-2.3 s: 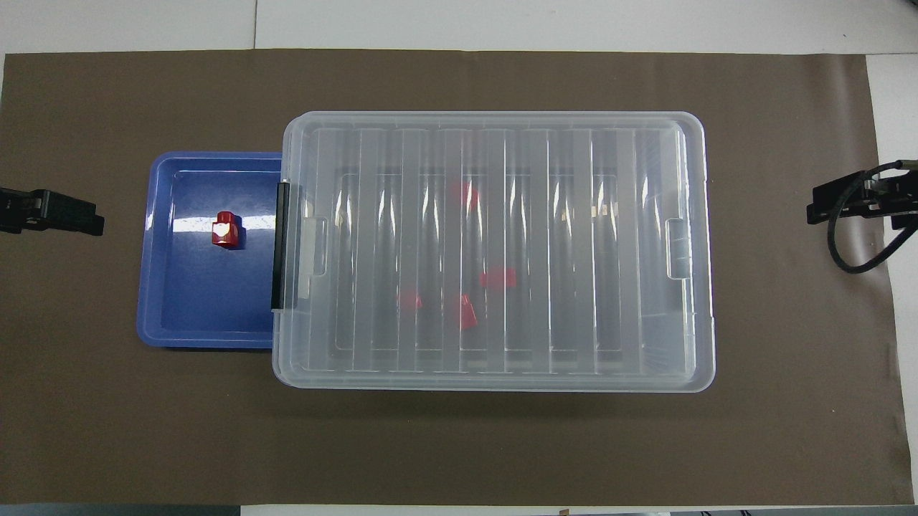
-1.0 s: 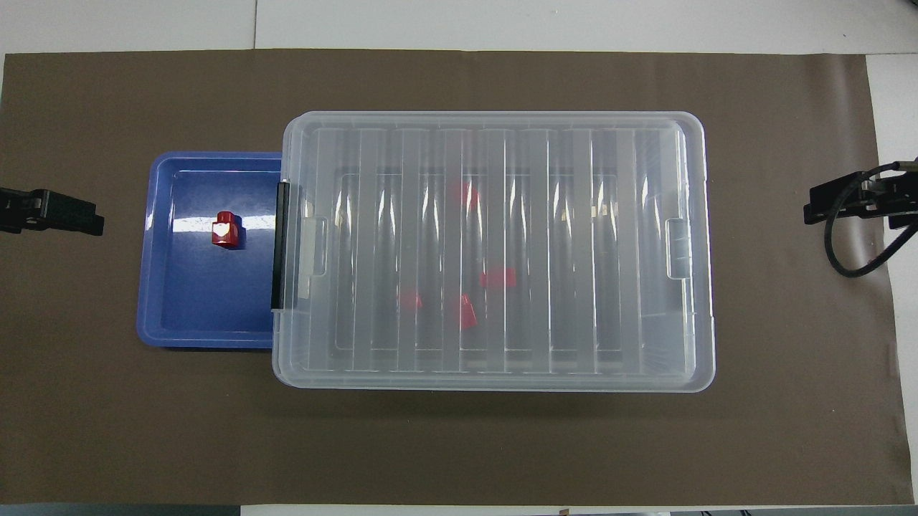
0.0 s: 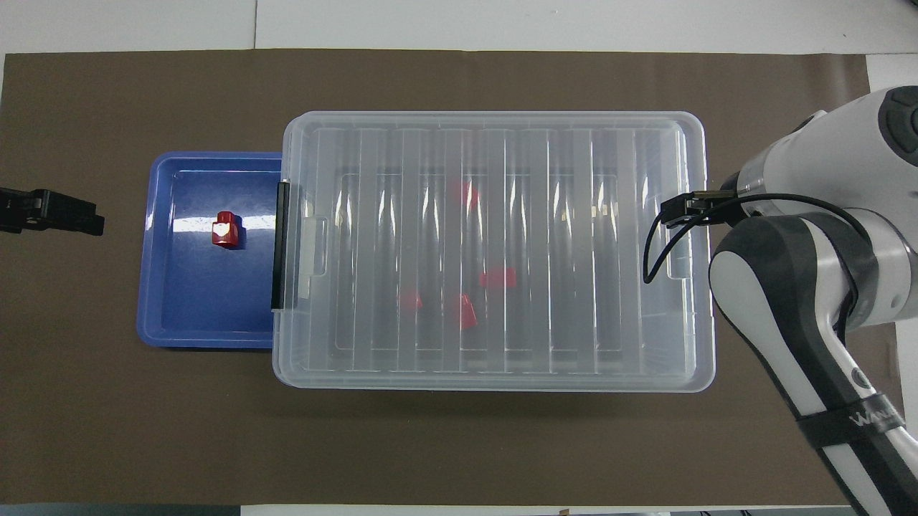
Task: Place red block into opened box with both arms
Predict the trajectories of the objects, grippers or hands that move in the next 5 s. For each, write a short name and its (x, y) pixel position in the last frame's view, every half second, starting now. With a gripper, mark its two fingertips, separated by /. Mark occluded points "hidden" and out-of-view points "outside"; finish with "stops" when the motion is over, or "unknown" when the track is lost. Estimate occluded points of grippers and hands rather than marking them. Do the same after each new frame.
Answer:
clear plastic lid: (495, 249) (504, 249) (531, 249) (579, 250) (622, 251) (635, 252) (643, 252) stops
red block: (225, 229) (225, 229) (225, 229) (225, 229) (225, 229) (225, 229) (225, 229) (216, 224) (193, 216) (220, 217) (325, 232)
robot's left gripper: (90, 223)/(12, 223) (90, 223)/(12, 223) (94, 215)/(18, 214) (145, 216)/(79, 216) (209, 226)/(154, 224) (241, 227)/(190, 226) (244, 232)/(197, 232) (229, 232)/(211, 232) (190, 220)/(168, 221) (219, 227)/(195, 225) (344, 240)/(322, 238)
robot's right gripper: (736, 219)/(675, 218) (756, 234)/(695, 232) (797, 233)/(737, 234) (838, 231)/(778, 236) (879, 235)/(820, 243) (896, 237)/(837, 247) (899, 237)/(840, 247) (897, 218)/(833, 229) (910, 223)/(835, 232) stops

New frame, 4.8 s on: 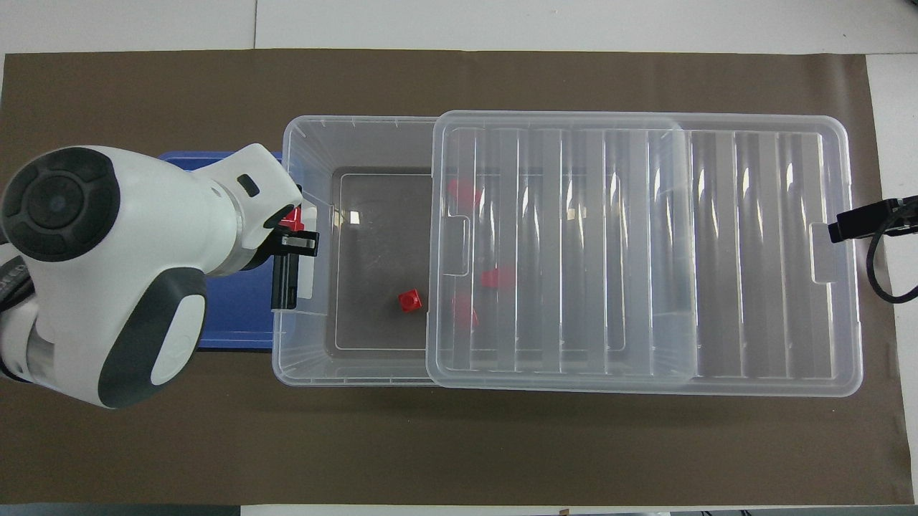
clear plastic lid: (644, 252) (644, 252) (644, 252) (644, 252) (644, 252) (644, 252) (644, 252) (644, 252) (643, 252) (627, 250) (582, 249)
red block: (291, 226) (359, 236) (377, 234) stops
robot's left gripper: (299, 239)/(275, 236) (367, 236)/(347, 234) (384, 239)/(365, 237) (390, 238)/(368, 235) (400, 235)/(348, 229) (372, 241)/(312, 236) (277, 222)/(213, 227) (188, 211)/(118, 216) (122, 210)/(44, 214) (127, 222)/(50, 224) (127, 222)/(49, 224)
robot's right gripper: (912, 223)/(838, 231) (912, 225)/(839, 233) (913, 226)/(839, 233) (913, 226)/(839, 233) (913, 226)/(839, 233) (913, 226)/(839, 233) outside/(861, 228) (878, 229)/(876, 230) (863, 235)/(862, 235) (843, 232)/(842, 232) (797, 226)/(796, 226)

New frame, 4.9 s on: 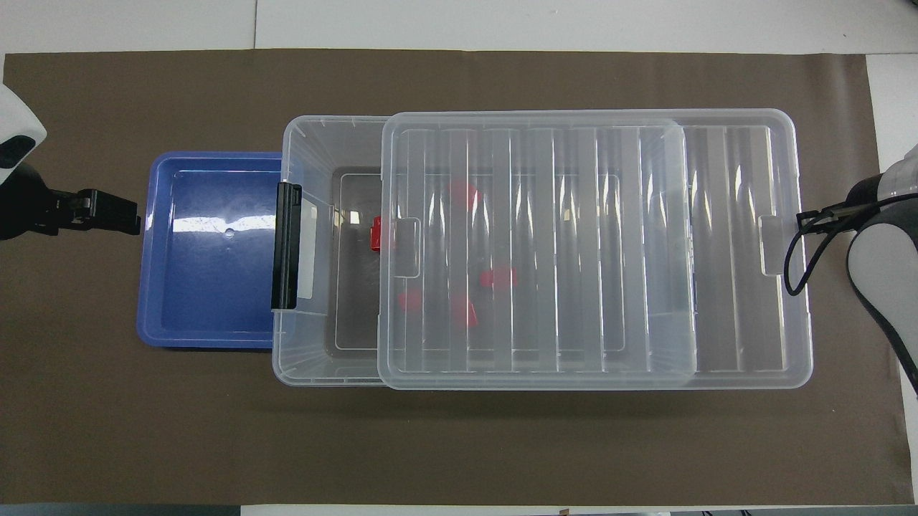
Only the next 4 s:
clear plastic lid: (592, 249) (556, 249) (527, 249) (511, 249) (498, 249) stops
robot's left gripper: (127, 222)/(50, 224) (114, 222)/(36, 225) (96, 225)/(18, 230) stops
robot's right gripper: (810, 227)/(809, 227) (764, 225)/(763, 225) (735, 227)/(735, 227) (727, 227)/(726, 227) (715, 229)/(714, 229) (763, 233)/(759, 233) (819, 237)/(804, 236) (853, 237)/(788, 233) (881, 236)/(802, 229)

